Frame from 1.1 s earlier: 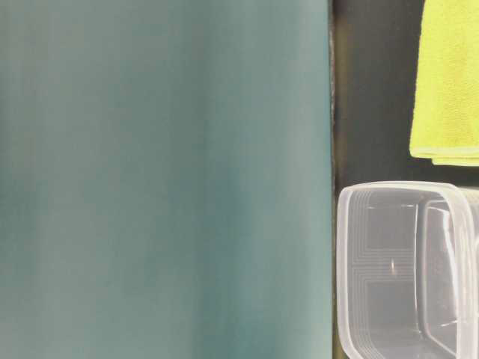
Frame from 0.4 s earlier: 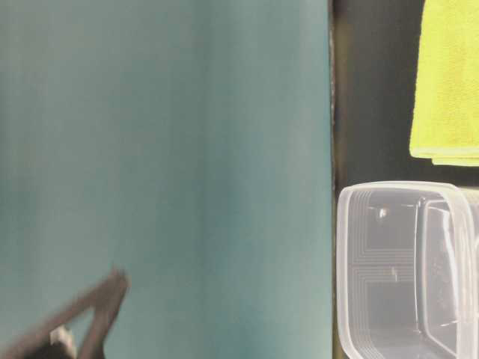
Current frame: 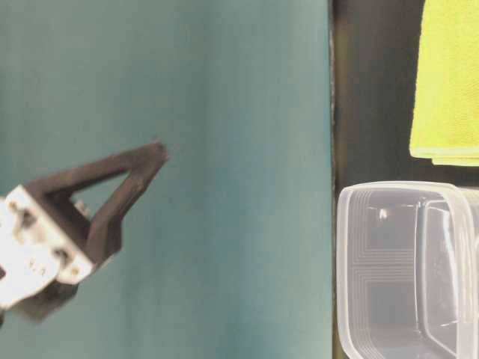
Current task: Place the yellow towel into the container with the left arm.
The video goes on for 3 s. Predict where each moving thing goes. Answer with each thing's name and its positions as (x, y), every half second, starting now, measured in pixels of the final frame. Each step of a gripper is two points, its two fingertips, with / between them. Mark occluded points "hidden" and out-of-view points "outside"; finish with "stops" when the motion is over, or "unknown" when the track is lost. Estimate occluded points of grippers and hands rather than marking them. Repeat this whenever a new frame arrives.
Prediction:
yellow towel: (449, 82) (449, 82) (449, 82) (455, 79) (245, 79) (279, 181) (315, 271)
black robot gripper: (165, 152)/(157, 143) (322, 40)/(302, 66) (477, 36)/(476, 60) (478, 41)/(478, 47) (230, 57)/(222, 62) (266, 182)/(258, 187) (305, 289)/(297, 295)

